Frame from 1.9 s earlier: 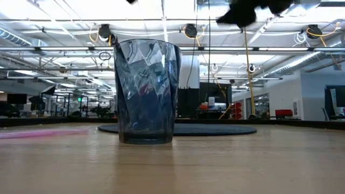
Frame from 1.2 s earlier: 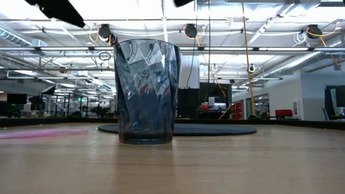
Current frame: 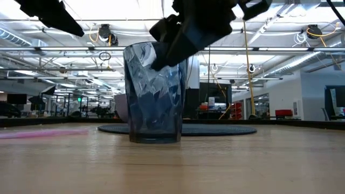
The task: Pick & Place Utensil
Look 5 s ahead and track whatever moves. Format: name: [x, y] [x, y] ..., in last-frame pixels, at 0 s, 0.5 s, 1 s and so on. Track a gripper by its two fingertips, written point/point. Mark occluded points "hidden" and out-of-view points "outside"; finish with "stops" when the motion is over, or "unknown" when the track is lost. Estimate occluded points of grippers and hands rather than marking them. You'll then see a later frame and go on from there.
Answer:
blue faceted cup: [156, 92] [164, 81] [176, 71] [201, 69] [205, 90] [205, 100] [202, 103] [203, 103] stops
robot's right gripper: [171, 57]/[160, 62] [171, 63]/[169, 63] [191, 47]/[190, 47] [208, 52]/[207, 52] [207, 77]/[207, 77] [203, 77]/[203, 77] [203, 89]/[203, 89] [207, 87]/[206, 88] [205, 85]/[205, 85] [207, 88]/[206, 88] [206, 87]/[204, 88]

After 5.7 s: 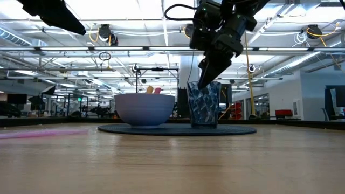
pink wrapped straw: [30, 134] [30, 134] [30, 134] [30, 134] [30, 134] [30, 134] [37, 132] [76, 124] [114, 116] [148, 114] [175, 125]
robot's left gripper: [86, 32]/[85, 29] [86, 32]/[85, 29] [85, 33]/[84, 29] [70, 74]/[68, 70] [30, 115]/[30, 113] [12, 121]/[11, 119] outside outside [62, 106]/[62, 106] [173, 115]/[173, 115] [195, 118]/[195, 118]
robot's right gripper: [204, 83]/[201, 85] [208, 62]/[205, 65] [233, 25]/[228, 31] [263, 9]/[253, 18] outside outside outside outside outside outside outside

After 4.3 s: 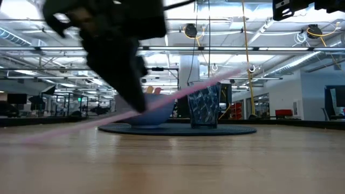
pink wrapped straw: [137, 110] [164, 121] [192, 131] [219, 141] [219, 141] [219, 141] [219, 141] [219, 141] [219, 141] [240, 139] [264, 139]
robot's left gripper: [137, 110]/[137, 109] [194, 121]/[194, 121] [195, 117]/[195, 117] [209, 111]/[209, 107] [172, 94]/[168, 92] [104, 63]/[102, 58] [89, 44]/[87, 38] stops
robot's right gripper: outside outside outside outside [273, 5]/[258, 17] [225, 15]/[212, 28] [187, 67]/[178, 77] [186, 121]/[181, 124] [211, 140]/[207, 139] [271, 155]/[271, 155] [262, 131]/[262, 131]

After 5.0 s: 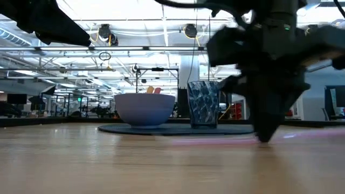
pink wrapped straw: [264, 139] [217, 40] [222, 18] [224, 10] [226, 5] [227, 1] [226, 1] [217, 13] [212, 23] [209, 28] [208, 33]
robot's left gripper: [91, 42]/[89, 37] [91, 42]/[89, 37] [91, 42]/[90, 37] [92, 40]/[91, 35] [92, 39]/[92, 35] [93, 39]/[92, 34] [93, 39]/[93, 34] [97, 40]/[98, 35] stops
robot's right gripper: [262, 131]/[262, 131] [216, 39]/[216, 39] outside outside outside outside outside [218, 6]/[218, 6] [211, 17]/[211, 17] [208, 23]/[208, 23] [208, 27]/[208, 27]

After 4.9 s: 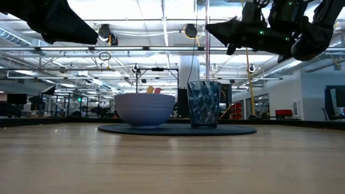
pink wrapped straw: [208, 32] [210, 34] [212, 36] [203, 48] [199, 60] [201, 68] [202, 76] [202, 76] [201, 75] [199, 74] [192, 79]
robot's right gripper: [207, 25]/[207, 25] [212, 26]/[212, 26] [212, 28]/[212, 28] [204, 42]/[204, 42] [199, 53]/[199, 53] [202, 58]/[202, 58] [202, 68]/[202, 68] [202, 69]/[202, 69] [202, 69]/[202, 71] [200, 66]/[200, 69] [197, 70]/[199, 75]

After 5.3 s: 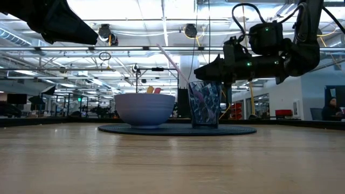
robot's left gripper: [97, 41]/[98, 36] [100, 33]/[102, 29] [105, 25]/[107, 23] [129, 14]/[129, 10] [114, 32]/[114, 27] [110, 40]/[110, 36] [103, 47]/[102, 43] [100, 45]/[99, 41] [98, 42]/[97, 38] [94, 39]/[93, 34] [88, 35]/[86, 30]
robot's right gripper: [197, 70]/[199, 74] [199, 56]/[200, 61] [214, 46]/[213, 51] [228, 32]/[224, 37] [253, 27]/[247, 33] [254, 33]/[248, 39] [261, 37]/[255, 43] [270, 31]/[261, 38] [271, 30]/[263, 36] [277, 21]/[268, 28] [278, 20]/[269, 27]

